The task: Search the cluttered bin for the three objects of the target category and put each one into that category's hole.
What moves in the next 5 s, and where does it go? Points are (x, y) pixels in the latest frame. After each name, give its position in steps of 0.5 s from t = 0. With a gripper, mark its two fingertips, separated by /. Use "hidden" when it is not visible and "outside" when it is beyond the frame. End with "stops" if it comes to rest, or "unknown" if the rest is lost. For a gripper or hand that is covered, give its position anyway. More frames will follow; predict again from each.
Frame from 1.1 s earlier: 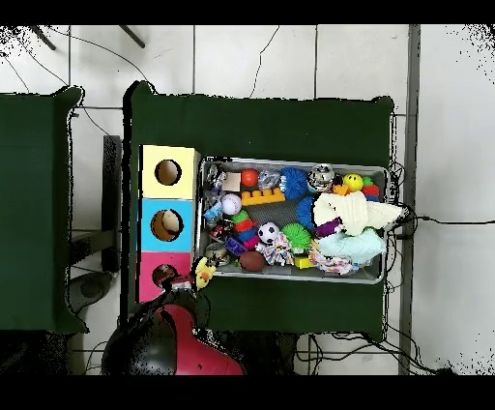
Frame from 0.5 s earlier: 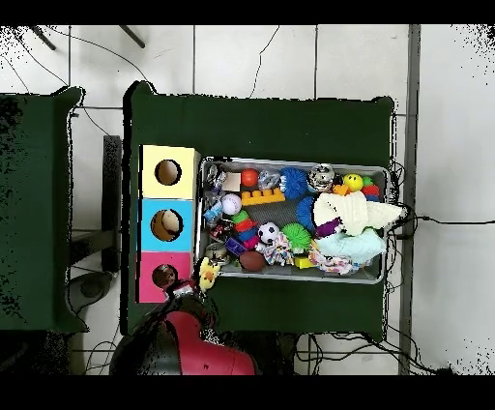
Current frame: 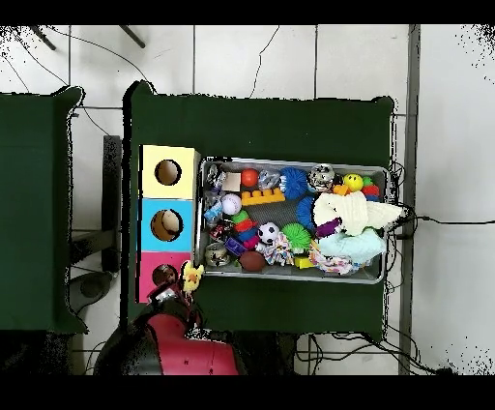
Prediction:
yellow plush duck: (191, 276) (173, 279) (157, 287) (154, 292) (157, 289) (162, 285) (165, 284) (164, 284) (163, 283) (163, 278) (163, 277)
gripper: (189, 287)/(189, 287) (172, 288)/(173, 288) (155, 297)/(155, 297) (153, 303)/(153, 304) (156, 299)/(157, 299) (162, 293)/(162, 293) (165, 293)/(166, 293) (164, 293)/(165, 294) (153, 292)/(165, 302) stops

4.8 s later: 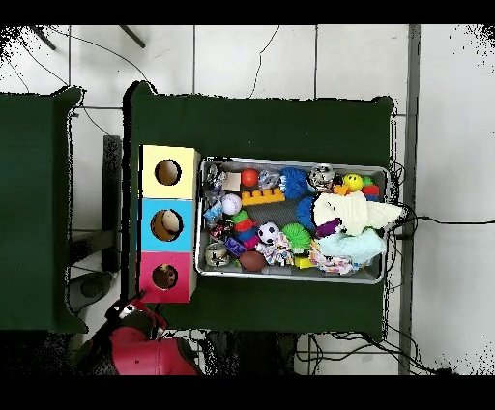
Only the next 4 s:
gripper: (150, 294)/(163, 304) (151, 294)/(164, 304) (154, 294)/(167, 304) (158, 291)/(171, 302) (159, 291)/(171, 301) (163, 287)/(175, 297) (183, 278)/(194, 290) (196, 264)/(207, 276) (205, 255)/(205, 255)

